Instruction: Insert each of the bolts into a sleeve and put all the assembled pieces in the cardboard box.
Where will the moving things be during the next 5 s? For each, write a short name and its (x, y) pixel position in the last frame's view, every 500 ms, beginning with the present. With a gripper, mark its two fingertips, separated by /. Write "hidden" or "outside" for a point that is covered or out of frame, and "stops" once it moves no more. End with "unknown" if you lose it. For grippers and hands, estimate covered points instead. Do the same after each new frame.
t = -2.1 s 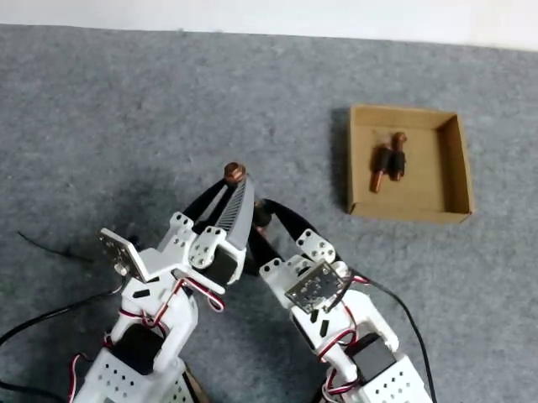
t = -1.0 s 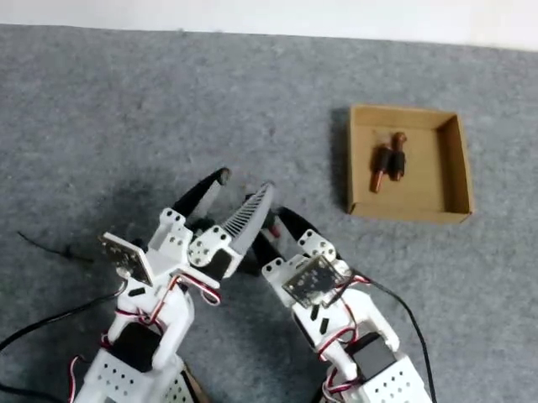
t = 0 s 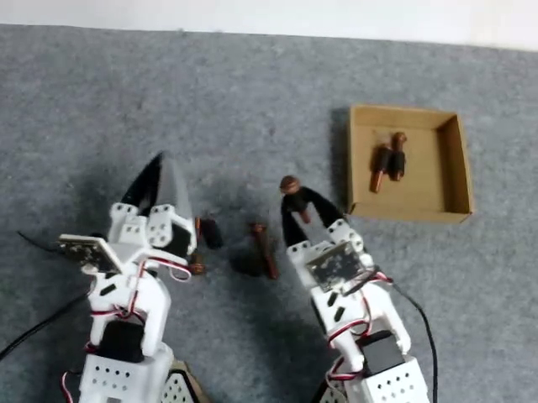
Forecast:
copper bolt: (296, 199) (341, 185) (388, 147) (410, 149) (416, 164) hidden (409, 175) stops
black sleeve: (295, 200) (340, 182) (388, 144) (405, 133) hidden hidden (412, 167) stops
left gripper: (161, 154)/(169, 154) (145, 154)/(150, 154) (150, 161)/(155, 161) (152, 164)/(157, 164) (153, 164)/(158, 164) (153, 164)/(157, 164) (150, 163)/(155, 163) (135, 162)/(140, 162) (126, 161)/(131, 161) stops
right gripper: (285, 202)/(303, 190) (330, 180)/(350, 174) (379, 145)/(397, 144) (402, 144)/(418, 147) (407, 155)/(427, 161) (372, 160)/(399, 165) (292, 186)/(318, 183) (235, 252)/(253, 235) (234, 275)/(252, 254) (237, 273)/(252, 254) (240, 272)/(250, 257)

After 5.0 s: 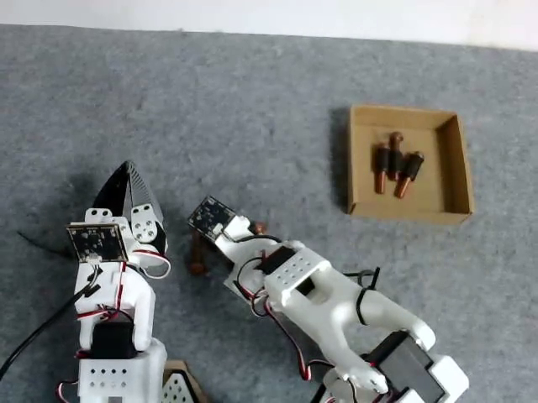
black sleeve: hidden hidden hidden hidden (315, 203) (324, 190) stops
left gripper: (126, 161)/(131, 161) (126, 161)/(131, 161) (126, 161)/(131, 161) (167, 169)/(173, 169) (208, 176)/(214, 177) (233, 199)/(240, 199) (238, 220)/(245, 215) (246, 242)/(272, 238) (252, 249)/(288, 243) (253, 249)/(293, 243) (252, 247)/(283, 243)
right gripper: (240, 272)/(250, 257) (240, 258)/(252, 245) (240, 244)/(254, 233) (273, 225)/(290, 217) (306, 206)/(326, 200) (314, 193)/(335, 186) stops

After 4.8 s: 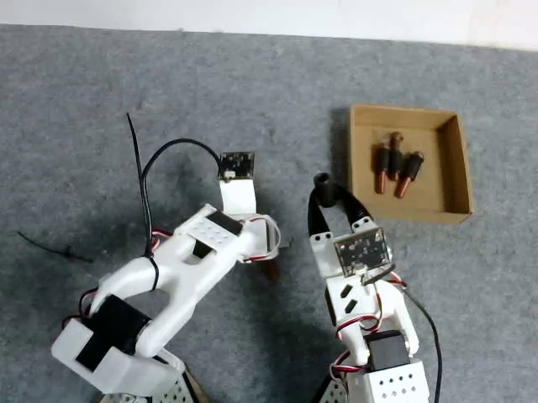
copper bolt: (266, 252) (257, 247) (244, 231) (227, 200) (210, 168) (228, 175) (234, 182) (239, 189) (238, 191) (234, 190) (233, 193)
black sleeve: (324, 190) (324, 190) (315, 194) (293, 204) (270, 215) (264, 218) (265, 218) (266, 219) (261, 222) (255, 227) (252, 229)
left gripper: (254, 249)/(291, 243) (250, 243)/(271, 242) (238, 225)/(251, 227) (215, 192)/(231, 191) (192, 159)/(211, 156) (210, 166)/(230, 162) (216, 172)/(235, 168) (222, 178)/(241, 174) (221, 177)/(241, 173) (218, 175)/(237, 171) (217, 177)/(236, 174)
right gripper: (314, 193)/(335, 186) (314, 193)/(335, 186) (305, 198)/(326, 190) (283, 209)/(302, 198) (261, 220)/(279, 207) (255, 224)/(273, 209) (256, 225)/(274, 210) (256, 226)/(275, 211) (252, 229)/(269, 213) (245, 234)/(262, 217) (242, 237)/(259, 220)

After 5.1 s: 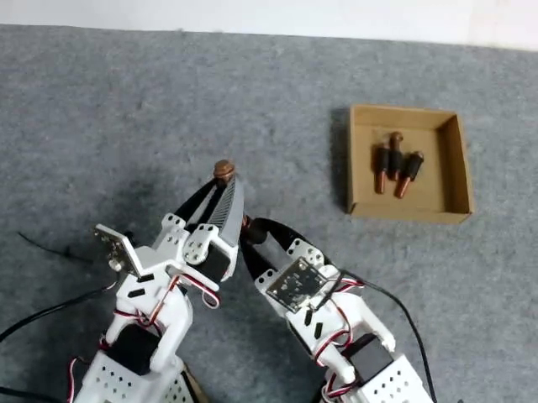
copper bolt: (234, 194) (240, 197) (252, 207) (257, 209) (265, 217) (283, 212) (332, 188) (374, 156) (414, 132) hidden hidden
black sleeve: (252, 229) (262, 223) (264, 221) (264, 219) (266, 219) (282, 211) (331, 188) (374, 156) (417, 128) hidden hidden
left gripper: (218, 178)/(236, 175) (224, 190)/(244, 186) (236, 198)/(256, 194) (240, 200)/(290, 213) (229, 191)/(288, 206) (206, 177)/(264, 186) (193, 172)/(220, 174) (192, 175)/(198, 176) (188, 178)/(194, 178) (166, 175)/(173, 176) (144, 173)/(151, 173)
right gripper: (242, 237)/(259, 220) (252, 230)/(269, 215) (255, 228)/(273, 212) (255, 227)/(273, 211) (256, 227)/(274, 211) (272, 216)/(291, 202) (321, 188)/(342, 181) (363, 155)/(385, 152) (401, 133)/(418, 136) (366, 146)/(387, 146) (332, 159)/(356, 156)

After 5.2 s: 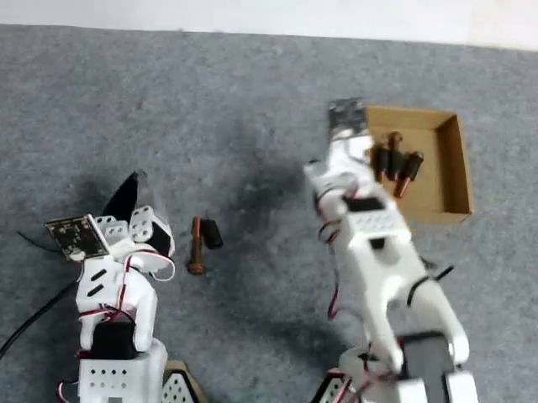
black sleeve: (211, 233) hidden hidden hidden (206, 237) hidden hidden hidden hidden hidden (292, 213)
left gripper: (135, 172)/(143, 172) (134, 172)/(141, 172) (132, 171)/(139, 171) (132, 171)/(139, 171) (132, 171)/(139, 171) (121, 171)/(128, 170) (107, 170)/(114, 169) (99, 170)/(106, 169) (99, 170)/(106, 169) (112, 169)/(119, 168) (145, 167)/(151, 168)
right gripper: (318, 165)/(344, 160) (265, 197)/(289, 188) (212, 229)/(235, 216) (200, 238)/(222, 224) (198, 241)/(220, 227) (196, 243)/(216, 230) (194, 245)/(212, 233) (194, 245)/(211, 234) (200, 240)/(216, 230) (222, 231)/(238, 221) (263, 223)/(281, 214)

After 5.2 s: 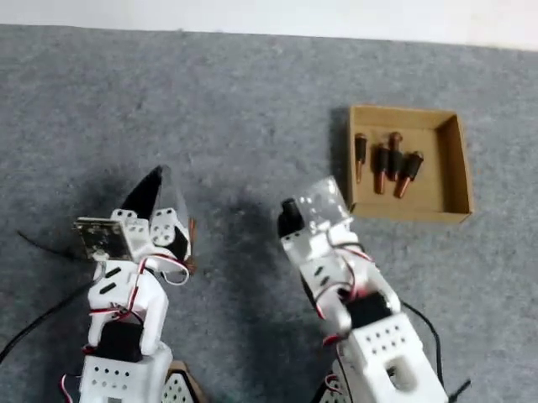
left gripper: (160, 166)/(166, 167) (170, 186)/(176, 186) (179, 222)/(197, 222) (180, 233)/(203, 232) (179, 241)/(204, 240) (179, 251)/(203, 250) (179, 254)/(203, 254) (179, 255)/(203, 254) (179, 256)/(202, 255) (178, 257)/(198, 256) (178, 257)/(193, 257)

